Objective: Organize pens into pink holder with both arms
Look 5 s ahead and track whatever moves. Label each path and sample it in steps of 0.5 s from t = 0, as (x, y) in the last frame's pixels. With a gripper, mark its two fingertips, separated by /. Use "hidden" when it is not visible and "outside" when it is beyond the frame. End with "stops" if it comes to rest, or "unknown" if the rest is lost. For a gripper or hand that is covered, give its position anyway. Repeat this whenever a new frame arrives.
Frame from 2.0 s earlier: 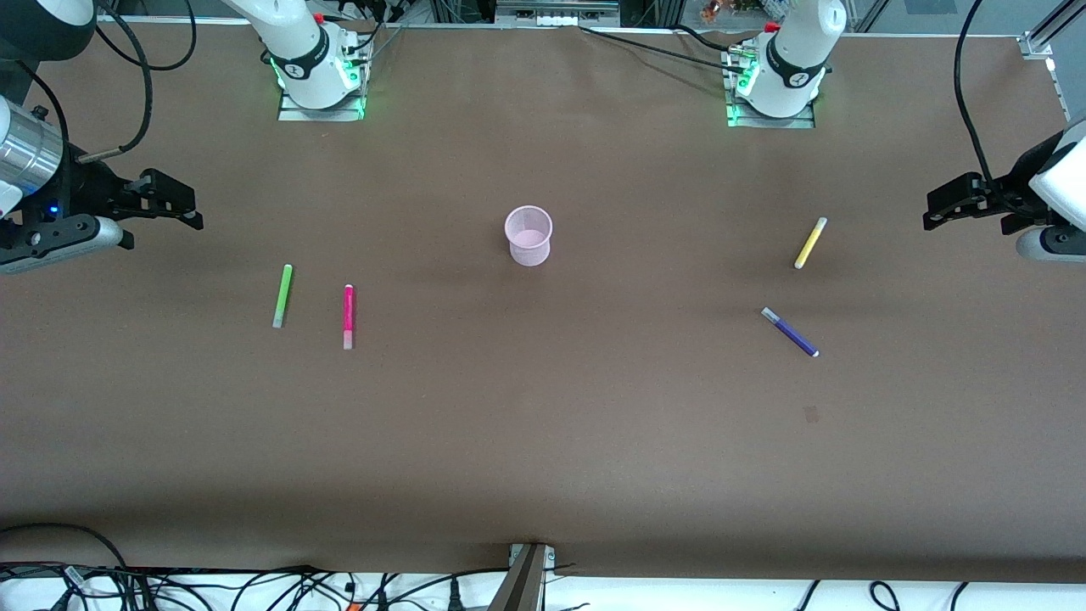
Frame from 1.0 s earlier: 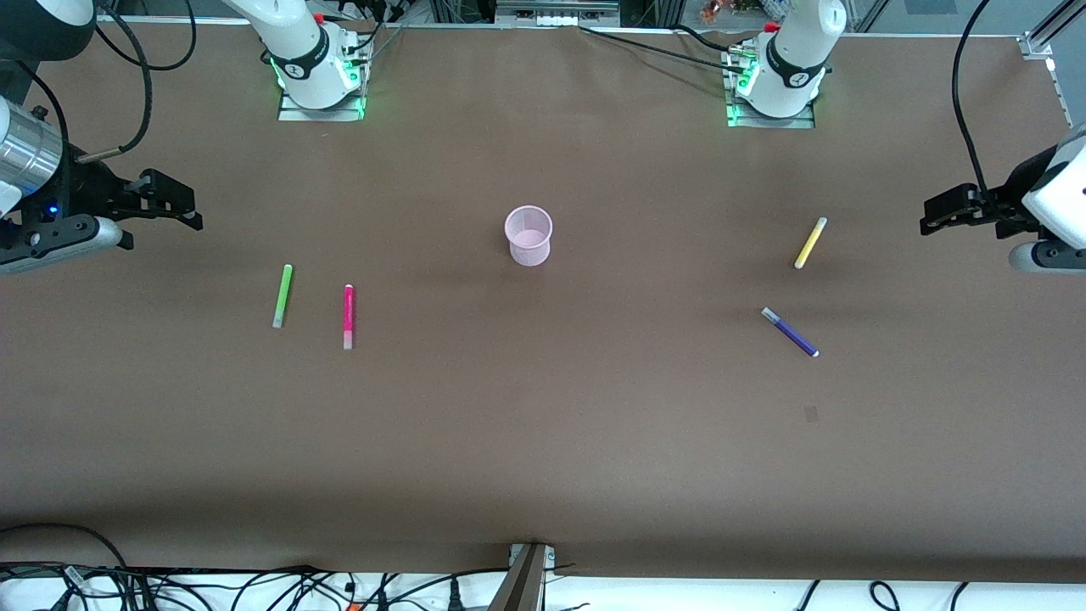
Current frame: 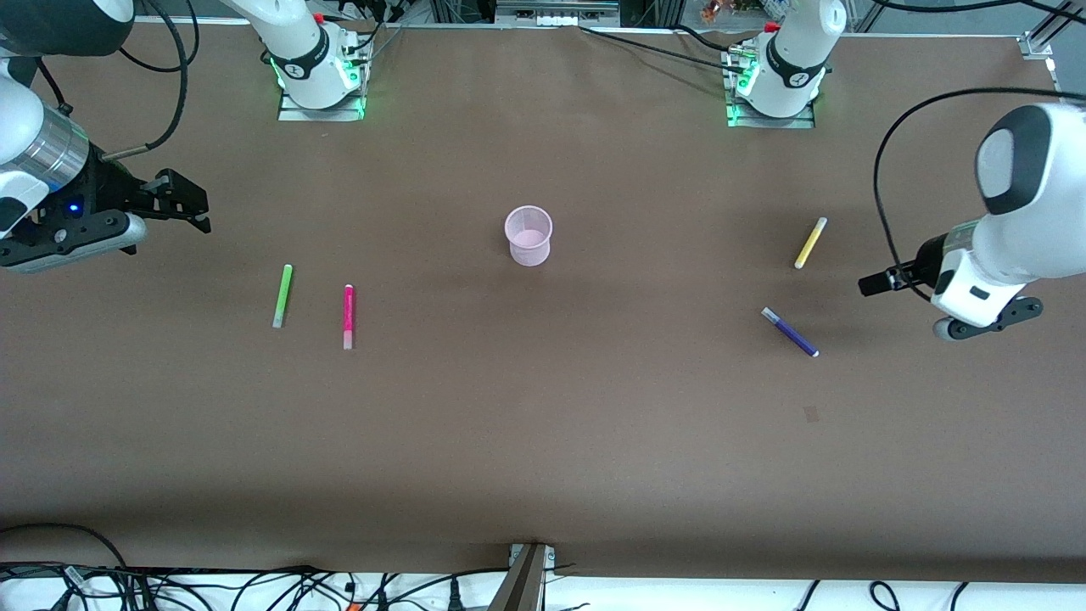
pink pen: (348, 317) (348, 317) (348, 317) (348, 317) (348, 317) (348, 317) (348, 317) (346, 318) (340, 316) (336, 300) (332, 284)
purple pen: (791, 333) (791, 333) (791, 333) (791, 333) (789, 335) (783, 338) (709, 304) (633, 262) (596, 243) (574, 235) (552, 228)
robot's left gripper: (864, 286)/(916, 271) (831, 325)/(864, 294) (797, 354)/(822, 322) (788, 355)/(807, 332) (788, 350)/(799, 336) (787, 350)/(792, 344) (703, 311)/(707, 303) (637, 268)/(640, 261) (599, 252)/(603, 244) (572, 246)/(576, 239) (560, 238)/(565, 231)
robot's right gripper: (137, 248)/(205, 228) (136, 248)/(204, 229) (154, 263)/(218, 244) (185, 277)/(245, 260) (269, 284)/(322, 281) (307, 280)/(352, 279) (321, 288)/(356, 288) (332, 295)/(355, 296) (340, 296)/(348, 296) (343, 278)/(351, 279) (333, 252)/(341, 253)

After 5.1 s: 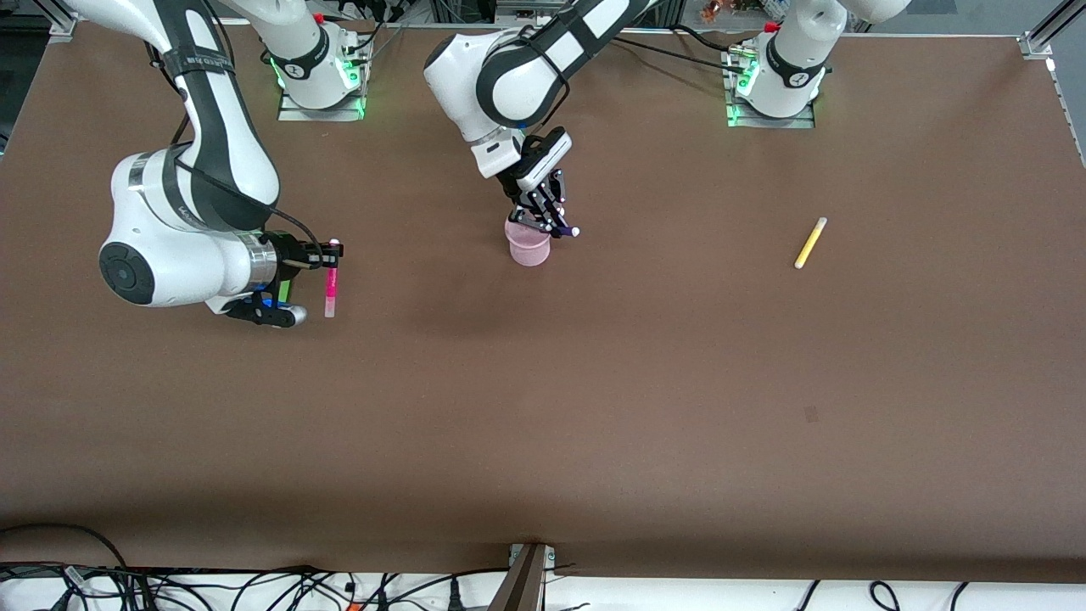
pink pen: (331, 280) (343, 272) (356, 265) (442, 225) (513, 198) (531, 201) (531, 209) (531, 219) stops
robot's left gripper: (557, 237)/(562, 231) (549, 244)/(565, 223) (569, 259)/(594, 223) (641, 260)/(679, 216) (749, 246)/(803, 211) (846, 240)/(909, 230) (866, 253)/(927, 255) stops
robot's right gripper: (331, 249)/(339, 250) (337, 246)/(345, 248) (360, 234)/(368, 237) (448, 194)/(456, 198) (530, 164)/(538, 168) (538, 173)/(545, 177) (539, 182)/(546, 187) (538, 184)/(551, 192) (515, 191)/(553, 211) (419, 239)/(465, 254) (300, 212)/(357, 216)

